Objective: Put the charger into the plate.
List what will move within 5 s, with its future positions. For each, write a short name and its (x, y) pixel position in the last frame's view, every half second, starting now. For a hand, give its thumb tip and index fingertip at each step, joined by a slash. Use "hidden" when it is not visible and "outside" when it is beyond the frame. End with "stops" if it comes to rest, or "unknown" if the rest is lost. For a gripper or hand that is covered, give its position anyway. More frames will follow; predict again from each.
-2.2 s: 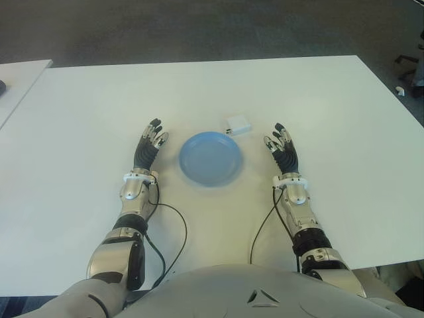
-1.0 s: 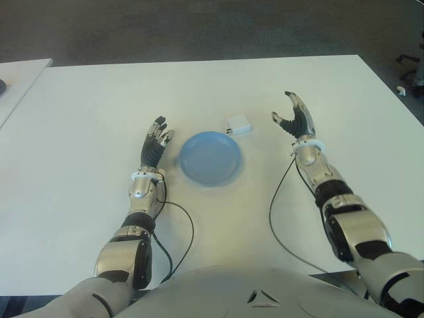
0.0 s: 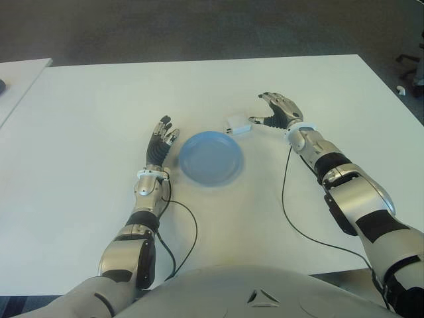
white charger: (238, 125) (238, 125) (238, 125) (236, 126) (235, 127) (233, 129) (235, 134) (237, 137) stops
right robot hand: (249, 119)/(259, 96) (237, 128)/(245, 105) (225, 133)/(232, 111) (222, 135)/(228, 113) (222, 136)/(229, 115) (223, 136)/(230, 116) (227, 132)/(235, 113) (232, 128)/(241, 109) (239, 130)/(246, 111) (244, 133)/(252, 113) (245, 134)/(254, 112)

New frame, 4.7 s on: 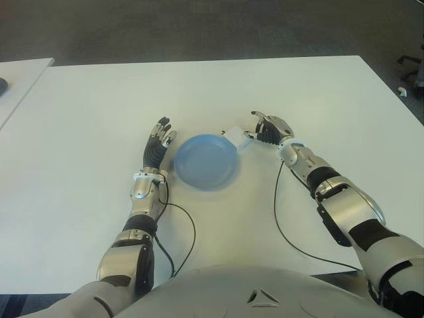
white charger: (237, 137) (238, 138) (238, 138) (231, 137) (233, 137) (240, 138) (246, 139) (256, 140) (265, 141) (268, 141) (270, 141)
right robot hand: (244, 133)/(252, 113) (246, 134)/(256, 112) (245, 135)/(254, 113) (239, 132)/(250, 111) (241, 131)/(253, 109) (247, 132)/(262, 108) (254, 132)/(270, 107) (264, 133)/(281, 107) (273, 133)/(289, 108) (277, 133)/(292, 109) (278, 122)/(294, 100)

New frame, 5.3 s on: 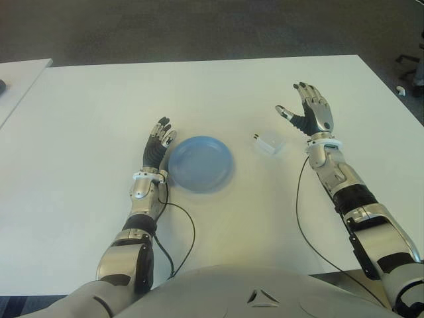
right robot hand: (276, 107)/(294, 85) (264, 110)/(279, 91) (249, 121)/(262, 104) (246, 127)/(259, 111) (246, 133)/(259, 116) (246, 138)/(258, 121) (249, 138)/(262, 121) (252, 136)/(264, 118) (254, 133)/(266, 113) (257, 129)/(270, 107) (260, 131)/(273, 111)

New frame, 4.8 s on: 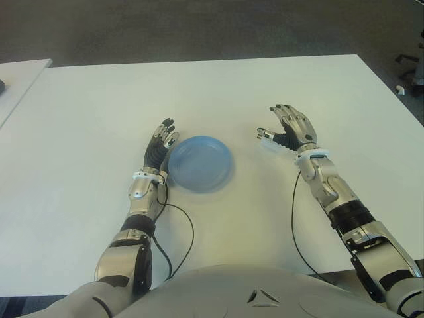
right robot hand: (258, 129)/(270, 109) (264, 133)/(278, 114) (267, 138)/(281, 120) (270, 142)/(284, 125) (269, 144)/(283, 127) (267, 147)/(281, 129) (264, 147)/(279, 129) (261, 146)/(276, 128) (260, 148)/(273, 128) (260, 148)/(276, 127) (261, 147)/(278, 127)

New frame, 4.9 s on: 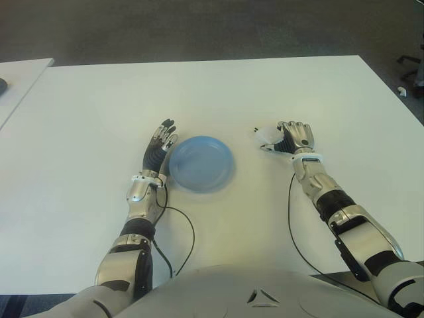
white charger: (269, 136) (270, 134) (272, 133) (272, 111) (257, 106) (239, 117) (221, 132) (210, 142) (206, 147) (203, 149) (198, 153)
right robot hand: (260, 147)/(278, 127) (262, 146)/(279, 127) (264, 144)/(281, 124) (261, 125)/(280, 97) (247, 122)/(266, 91) (231, 135)/(246, 102) (215, 148)/(225, 116) (204, 157)/(212, 127) (199, 160)/(207, 132) (199, 159)/(206, 130) (199, 155)/(204, 126)

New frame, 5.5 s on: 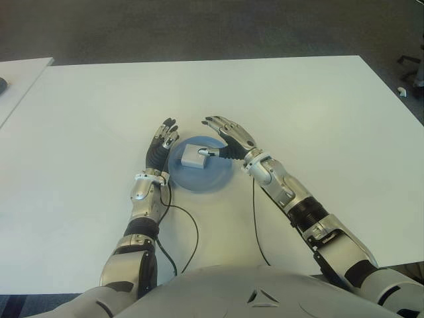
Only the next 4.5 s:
right robot hand: (198, 151)/(202, 122) (212, 135)/(221, 104) (238, 114)/(257, 83) (259, 112)/(282, 89) (268, 122)/(287, 104) (273, 129)/(290, 115) stops

